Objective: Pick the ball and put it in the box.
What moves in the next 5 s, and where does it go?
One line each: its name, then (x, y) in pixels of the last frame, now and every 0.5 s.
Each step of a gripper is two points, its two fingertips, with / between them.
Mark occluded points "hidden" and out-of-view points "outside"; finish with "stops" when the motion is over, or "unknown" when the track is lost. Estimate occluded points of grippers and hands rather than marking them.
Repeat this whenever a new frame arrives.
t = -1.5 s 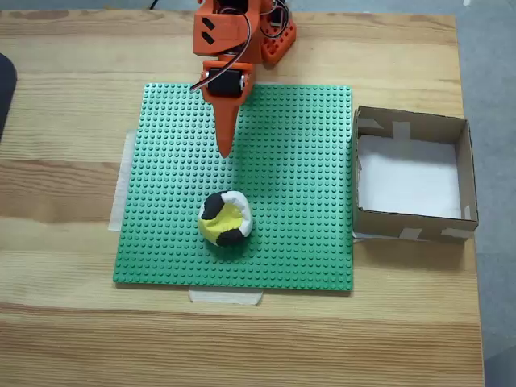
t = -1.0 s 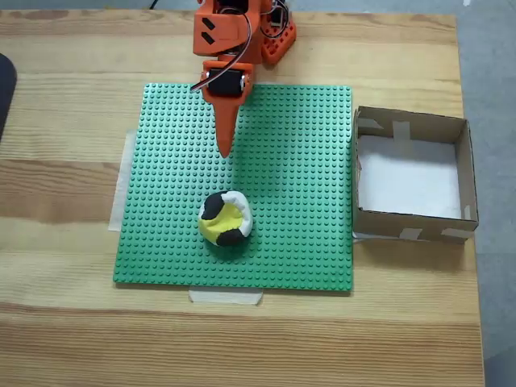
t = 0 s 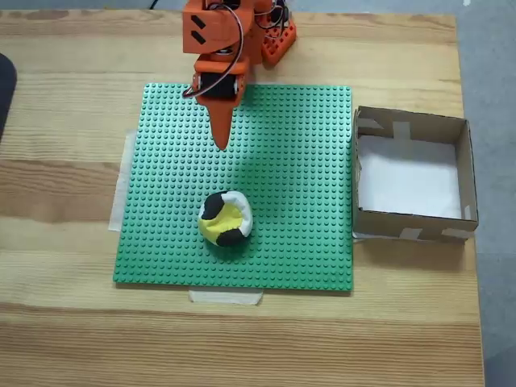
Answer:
orange robot gripper: (221, 148)/(222, 146) (217, 160)/(218, 156) (214, 171)/(215, 167) (212, 185)/(214, 177) (213, 203)/(216, 185) (211, 222)/(218, 189) (210, 241)/(219, 194) (212, 244)/(221, 197) (219, 243)/(225, 199) (221, 237)/(226, 200) (223, 228)/(226, 200)

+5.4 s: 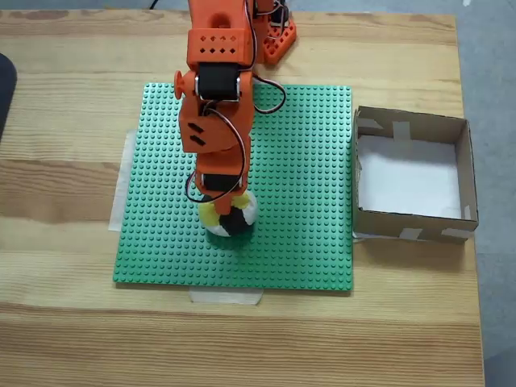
yellow, black and white soft ball: (227, 211) (229, 201) (254, 187) (308, 168) (383, 137) (411, 119) (417, 128) (422, 138) (427, 154) (422, 160) (416, 169)
orange robot gripper: (223, 214)/(226, 197) (223, 203)/(227, 186) (250, 189)/(250, 173) (305, 169)/(301, 154) (382, 139)/(373, 126) (412, 121)/(401, 111) (418, 130)/(406, 120) (424, 140)/(412, 130) (429, 156)/(417, 145) (424, 164)/(413, 152) (418, 154)/(405, 141)

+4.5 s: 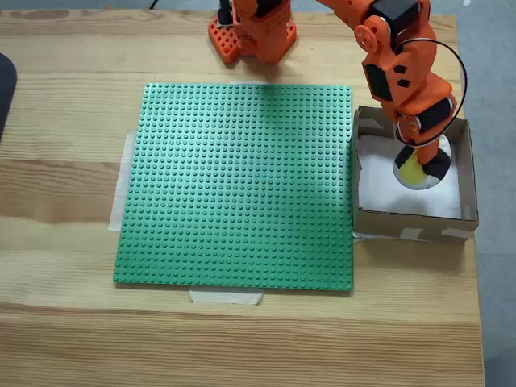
yellow, black and white soft ball: (422, 160) (416, 169) (410, 177) stops
orange robot gripper: (424, 164)/(413, 152) (418, 154)/(405, 141) (412, 144)/(397, 130) (332, 146)/(327, 139) (236, 154)/(236, 151) (228, 157)/(229, 155) stops

